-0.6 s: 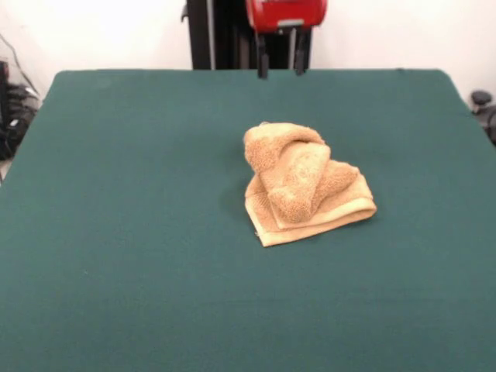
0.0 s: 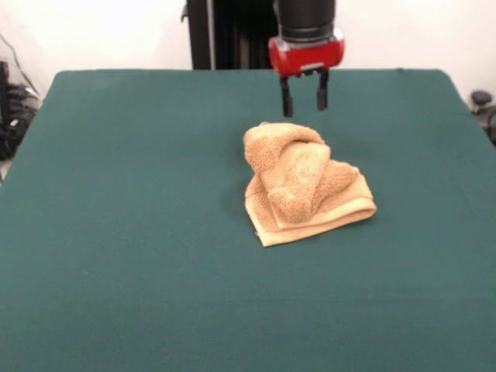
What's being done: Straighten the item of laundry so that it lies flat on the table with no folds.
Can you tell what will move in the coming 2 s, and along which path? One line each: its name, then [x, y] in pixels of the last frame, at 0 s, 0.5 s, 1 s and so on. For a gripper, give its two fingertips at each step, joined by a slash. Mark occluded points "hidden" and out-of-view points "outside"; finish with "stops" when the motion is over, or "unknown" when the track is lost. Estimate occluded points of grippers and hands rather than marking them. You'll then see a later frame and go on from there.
gripper: [316, 108]/[292, 113] [352, 125]/[328, 130] [354, 114]/[328, 116] [328, 100]/[300, 98] [294, 129]/[266, 129]

